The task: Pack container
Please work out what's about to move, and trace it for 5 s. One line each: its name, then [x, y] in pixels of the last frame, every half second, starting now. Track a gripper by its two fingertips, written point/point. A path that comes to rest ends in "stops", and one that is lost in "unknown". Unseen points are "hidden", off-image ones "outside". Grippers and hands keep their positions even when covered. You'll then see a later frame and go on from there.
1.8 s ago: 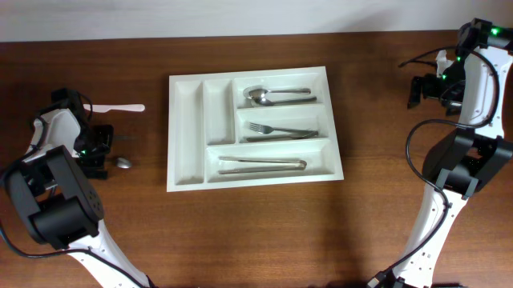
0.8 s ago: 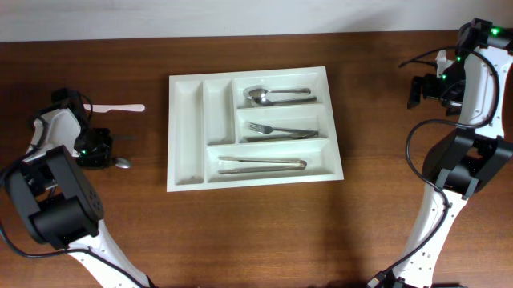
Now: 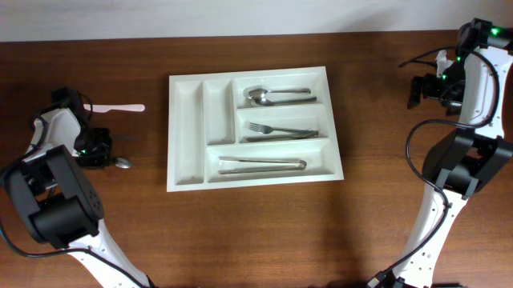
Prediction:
small metal teaspoon: [111, 162] [109, 152] [107, 135] [143, 77] [208, 71] [201, 92] [187, 110] [188, 114] [189, 118] [190, 122] [190, 122]
robot's left gripper: [105, 165]/[106, 158] [103, 156]/[103, 156] [101, 135]/[101, 135] [143, 68]/[143, 68] [205, 63]/[205, 63] [199, 83]/[199, 83] [186, 102]/[186, 102] [169, 101]/[201, 96] [126, 119]/[158, 97] [120, 134]/[113, 100] [111, 133]/[98, 100]

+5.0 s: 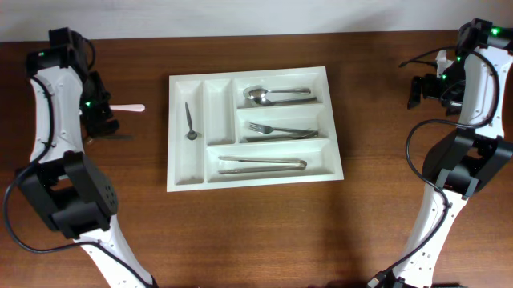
robot's left gripper: [111, 133]/[98, 100] [100, 148]/[97, 116] [102, 152]/[101, 121] [107, 156]/[106, 127] [102, 158]/[99, 128] [100, 159]/[98, 130] [100, 160]/[98, 131] [98, 158]/[98, 128] [97, 157]/[98, 126] [99, 158]/[101, 127] [100, 153]/[101, 129]

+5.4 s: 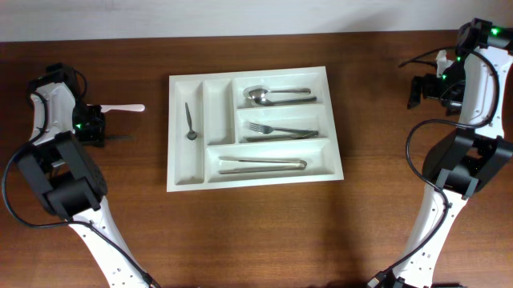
longer metal teaspoon: [108, 138] [109, 139] [109, 138] [99, 115] [132, 95] [184, 91] [184, 115] [185, 124] [186, 131] [188, 136] [188, 136]
robot's left gripper: [101, 146]/[102, 137] [102, 144]/[102, 140] [103, 142]/[103, 142] [103, 121]/[103, 121] [152, 67]/[152, 67] [183, 85]/[184, 85] [176, 105]/[176, 105] [187, 101]/[190, 101] [174, 104]/[191, 104] [126, 99]/[160, 85] [134, 99]/[138, 65]

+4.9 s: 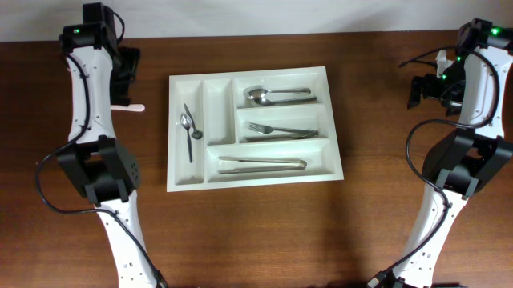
robot's left gripper: [127, 102]/[135, 68] [142, 122]/[138, 93] [128, 125]/[124, 95] [117, 125]/[117, 95] [112, 129]/[114, 99] [113, 134]/[115, 104] [110, 135]/[113, 106] [111, 133]/[114, 106] [115, 120]/[116, 113] [116, 110]/[116, 110] [116, 107]/[117, 105]

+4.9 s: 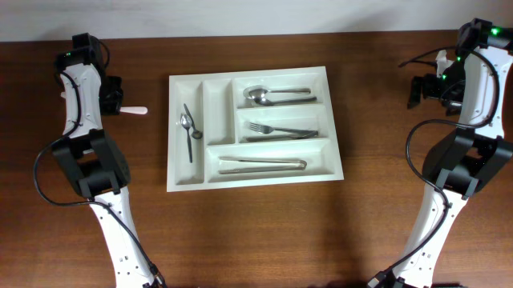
pink plastic knife: [116, 109] [112, 81] [135, 72] [180, 79] [210, 90] [219, 101] [227, 107] [224, 112] [221, 117] stops
robot's left gripper: [117, 109]/[117, 108] [112, 92]/[112, 90] [138, 36]/[139, 34] [214, 70]/[216, 69] [210, 91]/[213, 91] [224, 107]/[227, 106] [227, 107]/[229, 107] [222, 106]/[227, 106] [215, 106]/[233, 104] [181, 67]/[220, 63] [159, 30]/[210, 33]

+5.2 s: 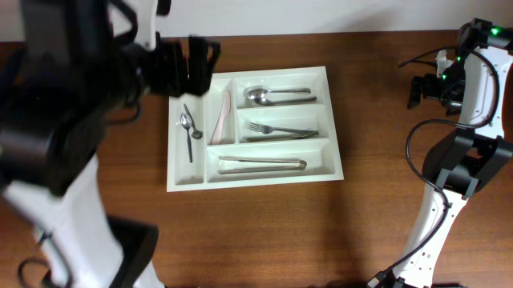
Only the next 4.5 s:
robot's left gripper: [164, 39]/[220, 50] [106, 172]/[168, 178] [136, 193]/[186, 210] [147, 186]/[196, 202] [173, 162]/[216, 180] [143, 163]/[190, 174] [131, 169]/[179, 175] [142, 180]/[185, 185] stops

